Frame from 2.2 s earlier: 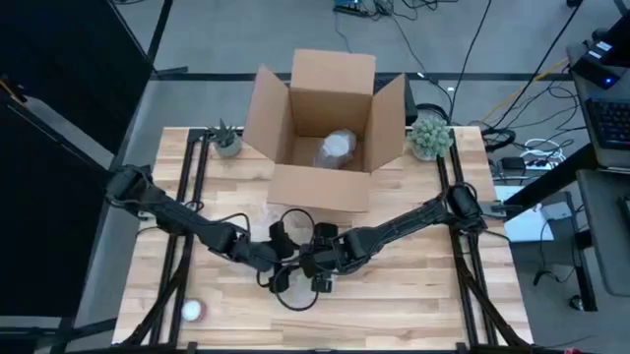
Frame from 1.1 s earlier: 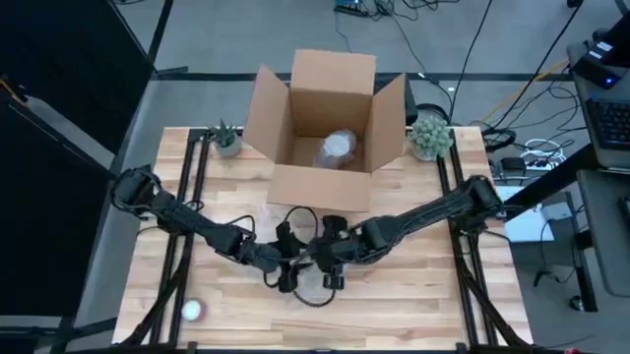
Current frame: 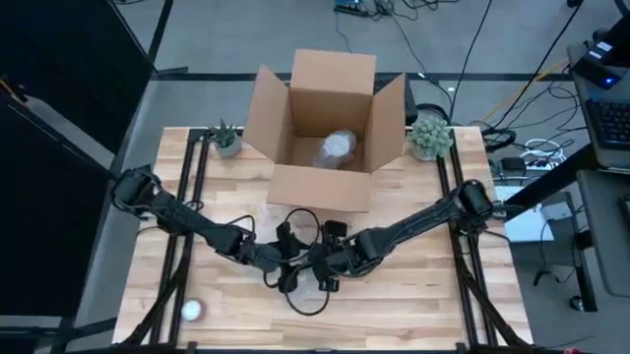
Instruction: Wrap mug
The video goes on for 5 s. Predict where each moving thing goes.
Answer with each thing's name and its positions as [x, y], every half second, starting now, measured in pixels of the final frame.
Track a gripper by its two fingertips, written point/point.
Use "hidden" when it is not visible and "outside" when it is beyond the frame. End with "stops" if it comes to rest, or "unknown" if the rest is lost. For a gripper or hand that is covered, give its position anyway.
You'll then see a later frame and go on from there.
left gripper: [313, 265]/[312, 247] [311, 264]/[310, 248] [309, 263]/[308, 248] [309, 261]/[308, 250] [311, 258]/[311, 253] [312, 258]/[312, 254] [312, 258]/[312, 254] [304, 257]/[304, 253] [285, 256]/[284, 252] [258, 251]/[257, 248] [245, 250]/[243, 245]

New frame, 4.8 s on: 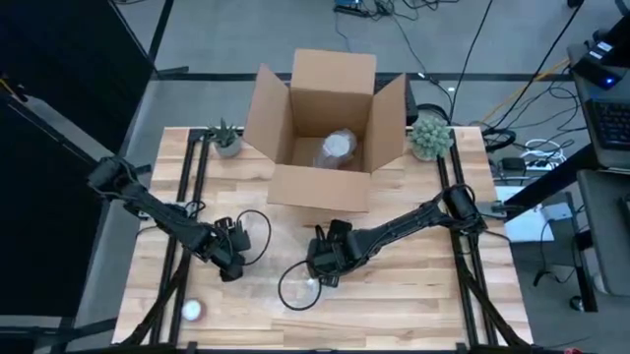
bubble wrap sheet: [280, 260] [281, 260] [287, 263] [289, 267] [292, 268] [293, 269] [293, 270] [293, 270] [292, 271] [290, 272] [289, 275]
white mug: [314, 270] [313, 270] [308, 268] [302, 265] hidden hidden hidden hidden hidden [298, 263] [299, 263]
left gripper: [242, 249]/[241, 246] [252, 255]/[249, 242] [273, 264]/[271, 252] [276, 266]/[275, 261] [295, 271]/[294, 264] [299, 272]/[299, 265] [299, 272]/[299, 267] [294, 270]/[294, 266] [278, 266]/[278, 262] [261, 263]/[260, 257] [238, 268]/[235, 253]
right gripper: [311, 267]/[311, 260] [310, 267]/[310, 260] [303, 263]/[303, 255] [296, 258]/[296, 250] [294, 256]/[294, 248] [295, 258]/[295, 251] stops

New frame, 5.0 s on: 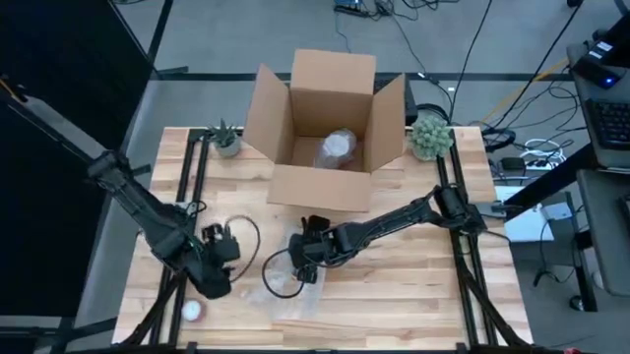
bubble wrap sheet: [288, 275] [293, 273] [298, 272] [299, 271] [300, 269] [301, 267] [302, 265] [304, 264] stops
left gripper: [236, 268]/[232, 253] [278, 271]/[277, 254] [296, 267]/[296, 257] [299, 265]/[299, 259] [296, 269]/[296, 261] [290, 275]/[290, 264] [294, 272]/[294, 261] [303, 267]/[303, 255] [309, 263]/[309, 251] stops
right gripper: [294, 262]/[294, 254] [294, 262]/[294, 254] [299, 255]/[298, 247] [296, 264]/[295, 255] [295, 268]/[295, 259] [297, 265]/[297, 257] [300, 263]/[300, 255] [302, 260]/[302, 252] [305, 258]/[305, 250] [308, 257]/[308, 249] [311, 256]/[310, 248]

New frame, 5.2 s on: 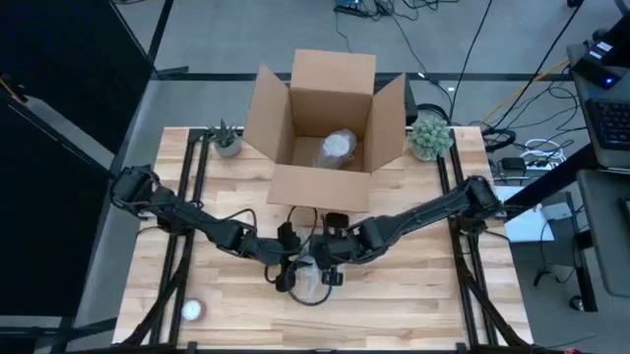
bubble wrap sheet: [309, 264] [311, 264] [312, 265] [316, 268] [320, 269] stops
left gripper: [312, 265]/[312, 249] [308, 265]/[308, 251] [317, 262]/[316, 249] [317, 261]/[316, 249] [317, 261]/[316, 249] [318, 263]/[317, 249] [318, 264]/[317, 249] [315, 262]/[314, 248] [304, 257]/[302, 246] [293, 253]/[291, 244] [275, 250]/[273, 241]
right gripper: [312, 256]/[311, 248] [309, 268]/[309, 261] [311, 265]/[311, 257] [323, 255]/[324, 247] [315, 255]/[318, 248] [317, 253]/[320, 246] [318, 252]/[321, 245] [309, 258]/[312, 251] [312, 260]/[314, 253] stops

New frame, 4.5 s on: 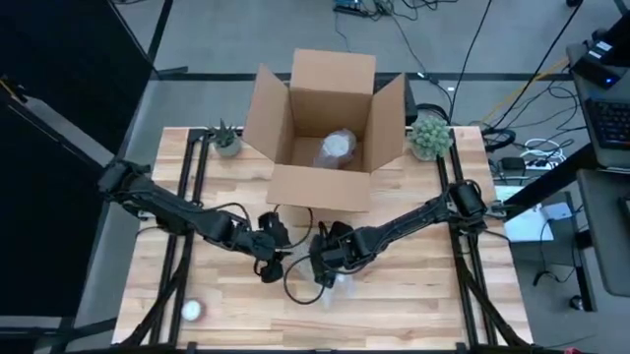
left gripper: [293, 253]/[291, 244] [275, 250]/[273, 241] [300, 261]/[300, 248] [312, 273]/[313, 259] [308, 272]/[310, 259] [314, 273]/[315, 258] [312, 270]/[314, 257] [314, 273]/[316, 258] [315, 275]/[317, 259] [320, 271]/[319, 259] [321, 271]/[319, 259]
right gripper: [314, 263]/[316, 256] [314, 263]/[316, 256] [314, 264]/[316, 257] [313, 265]/[315, 258] [312, 265]/[314, 258] [313, 263]/[315, 256] [315, 260]/[317, 253] [312, 265]/[314, 258] [309, 270]/[311, 264] [321, 269]/[322, 261] [348, 285]/[346, 272]

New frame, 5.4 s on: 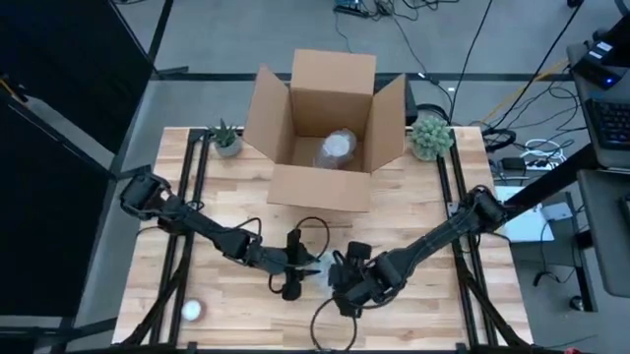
right gripper: [333, 286]/[331, 272] [331, 289]/[330, 276] [329, 291]/[329, 278] [324, 288]/[324, 276] [323, 284]/[323, 277] [315, 280]/[315, 274] [317, 282]/[317, 276] [319, 284]/[319, 278] [317, 284]/[317, 278] stops

